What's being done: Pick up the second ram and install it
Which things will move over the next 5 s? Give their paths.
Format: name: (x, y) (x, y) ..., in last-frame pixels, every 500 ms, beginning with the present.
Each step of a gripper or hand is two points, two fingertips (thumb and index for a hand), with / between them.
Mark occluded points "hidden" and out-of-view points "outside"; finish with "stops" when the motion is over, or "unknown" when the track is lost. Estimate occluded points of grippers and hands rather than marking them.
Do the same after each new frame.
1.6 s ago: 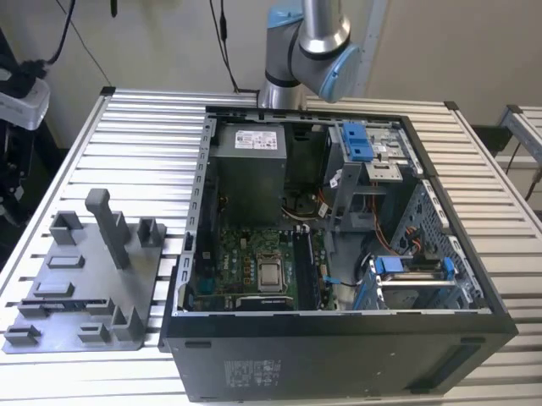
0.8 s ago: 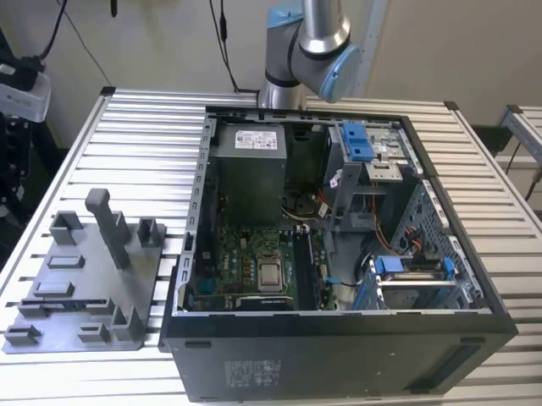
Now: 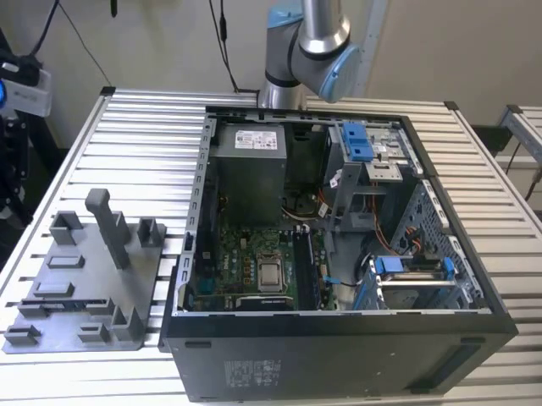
black robot gripper: (16, 229)/(26, 220) (16, 231)/(27, 219) (16, 232)/(29, 219) (15, 233)/(30, 219) (15, 235)/(31, 218) (16, 237)/(33, 219) (19, 240)/(36, 221) (20, 242)/(37, 223) (22, 244)/(37, 225) (23, 246)/(38, 226) (26, 249)/(40, 229)
human hand: outside outside outside outside outside (148, 271)/(186, 259) (257, 277)/(281, 269) (258, 275)/(281, 272) (259, 275)/(281, 273) (258, 278)/(282, 272) (258, 280)/(283, 272)

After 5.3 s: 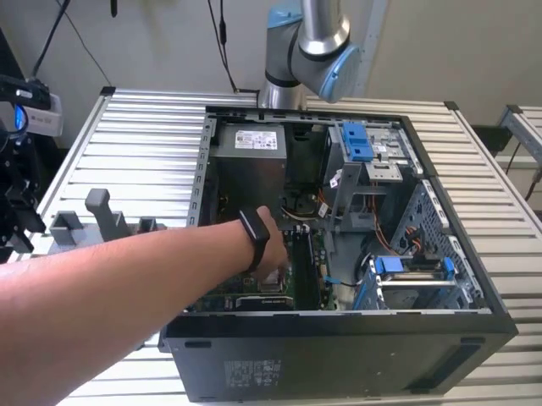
black robot gripper: (27, 251)/(42, 231) (28, 252)/(42, 231) (29, 253)/(43, 233) (31, 257)/(45, 237) (34, 261)/(47, 240) (36, 264)/(49, 244) (39, 269)/(51, 249) (41, 274)/(53, 254) (44, 280)/(55, 260) (46, 284)/(57, 263) (48, 287)/(58, 267)
human hand: (258, 280)/(283, 271) (249, 272)/(274, 262) (244, 267)/(268, 256) outside outside outside outside outside outside outside outside

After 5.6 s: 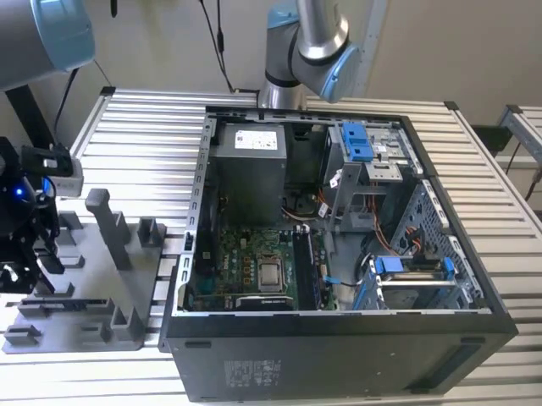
black robot gripper: (51, 292)/(60, 271) (52, 295)/(62, 276) (54, 299)/(63, 280) (55, 303)/(64, 284) (56, 306)/(66, 288) (58, 309)/(67, 290) (59, 311)/(68, 292) (60, 313)/(69, 294) (61, 311)/(68, 296) (62, 307)/(66, 301) (62, 305)/(65, 301)

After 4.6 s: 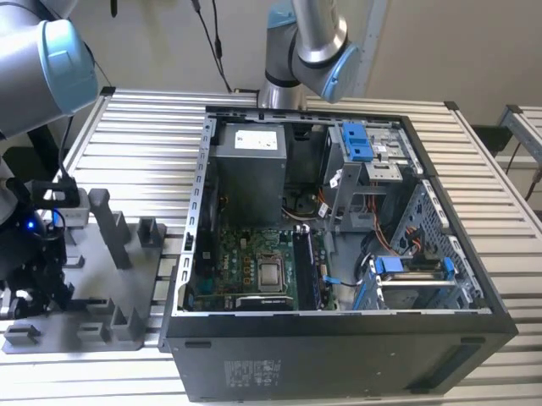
RAM stick: (65, 305) (64, 304) (64, 303) (63, 302) (62, 302) (59, 296) (55, 288) (50, 280) (44, 272) (37, 262) (29, 251)
black robot gripper: (63, 306)/(65, 302) (62, 305)/(65, 301) (61, 304)/(64, 300) (61, 303)/(63, 298) (60, 302)/(63, 297) (57, 296)/(60, 292) (52, 288)/(55, 284) (47, 280)/(50, 276) (41, 273)/(44, 269) (34, 263)/(36, 259) (25, 251)/(28, 247)

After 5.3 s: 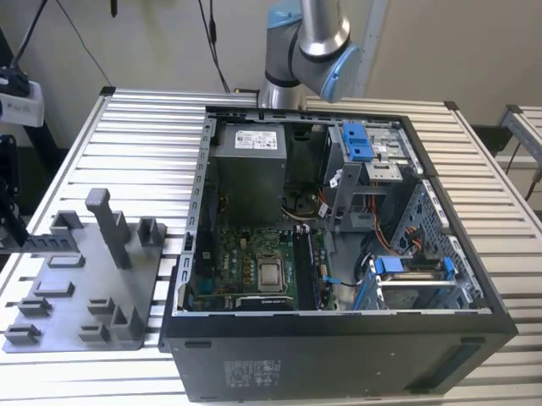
RAM stick: (24, 244) (15, 230) (7, 215) (3, 199) (1, 181) (0, 162) (0, 162) (0, 162) (1, 162) (4, 162) (7, 161)

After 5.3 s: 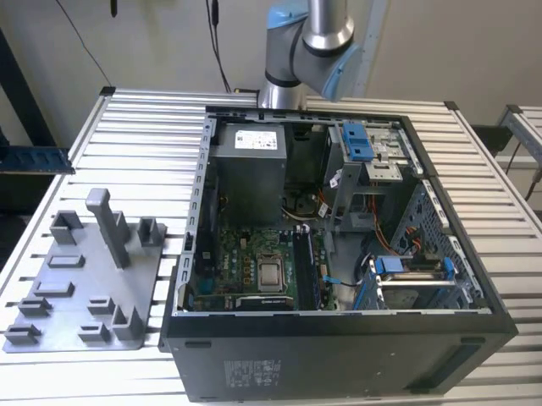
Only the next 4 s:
RAM stick: (8, 161) (24, 160) (39, 160) (54, 159) (71, 158) (88, 158) (105, 157) (123, 157) (133, 156)
black robot gripper: (0, 158)/(3, 154) (11, 159)/(15, 155) (25, 159)/(30, 154) (42, 158)/(47, 154) (60, 158)/(65, 153) (78, 157)/(82, 153) (96, 156)/(99, 152) (114, 156)/(117, 152) (124, 156)/(127, 152)

